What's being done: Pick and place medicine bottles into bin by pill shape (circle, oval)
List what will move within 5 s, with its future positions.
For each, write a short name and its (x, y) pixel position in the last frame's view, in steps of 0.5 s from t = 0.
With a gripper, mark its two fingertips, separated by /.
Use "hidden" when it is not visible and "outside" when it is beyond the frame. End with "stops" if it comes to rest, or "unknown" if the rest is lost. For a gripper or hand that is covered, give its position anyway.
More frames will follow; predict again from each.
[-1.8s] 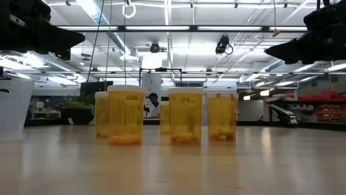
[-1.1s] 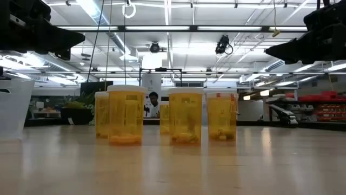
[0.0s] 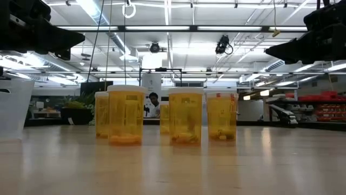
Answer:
robot's right gripper: (269, 51)/(265, 53) (269, 51)/(265, 53) (269, 51)/(265, 53) (269, 51)/(265, 53) (269, 51)/(265, 52) (270, 42)/(266, 47) (261, 45)/(259, 51) (246, 60)/(246, 65) (221, 70)/(222, 73) (207, 66)/(208, 70) (203, 59)/(203, 63)

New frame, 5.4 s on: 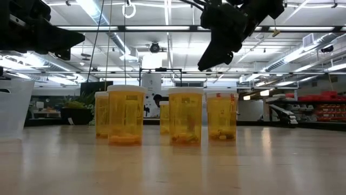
robot's right gripper: (200, 66)/(200, 70) (207, 76)/(206, 79) (212, 83)/(211, 87) (205, 77)/(206, 83) (203, 84)/(205, 89) (208, 105)/(208, 107) (214, 107)/(213, 108) (214, 107)/(213, 108) (208, 101)/(208, 101) (193, 80)/(194, 80) (205, 92)/(207, 92)

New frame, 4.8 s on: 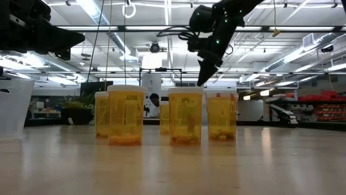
robot's right gripper: (199, 85)/(200, 85) (211, 101)/(214, 101) (214, 106)/(216, 106) (213, 106)/(215, 106) (213, 106)/(216, 106) (213, 106)/(216, 106) (216, 110)/(218, 110) (215, 110)/(218, 110) (212, 104)/(215, 105) (198, 93)/(201, 96) (189, 81)/(191, 85)

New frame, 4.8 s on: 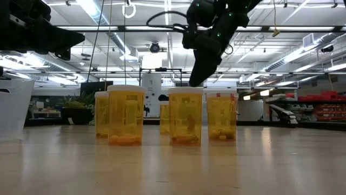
robot's right gripper: (191, 83)/(192, 87) (181, 78)/(184, 83) (178, 94)/(178, 96) (193, 108)/(190, 108) (193, 113)/(191, 113) (193, 107)/(192, 107) (193, 87)/(193, 88) (197, 94)/(198, 94) (192, 108)/(194, 108) (194, 109)/(196, 109) (196, 112)/(198, 113)

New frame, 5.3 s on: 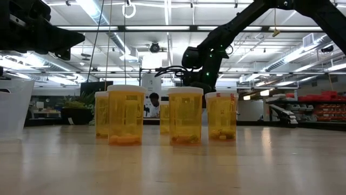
robot's right gripper: (197, 114)/(199, 114) (203, 115)/(205, 115) (210, 116)/(212, 115) (215, 116)/(216, 115) (217, 116)/(217, 116) (219, 116)/(220, 116) (217, 116)/(217, 116) (216, 116)/(216, 116) (216, 116)/(218, 115) (212, 106)/(214, 106) (195, 90)/(198, 90)

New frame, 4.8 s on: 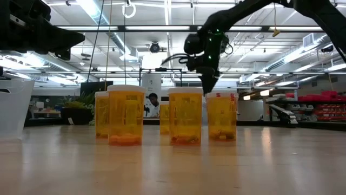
small amber pill bottle with white cap: (168, 118) (168, 118) (168, 118) (168, 118) (168, 118) (168, 118) (168, 118) (170, 115) (177, 103) (189, 99) (201, 96)
robot's right gripper: (204, 96)/(207, 95) (181, 82)/(182, 83) (168, 77)/(168, 78) (156, 77)/(155, 79) (137, 68)/(138, 69) (158, 85)/(155, 85) (165, 104)/(160, 101) (167, 112)/(163, 110) (174, 90)/(172, 90) (184, 69)/(184, 69) (201, 90)/(203, 91)

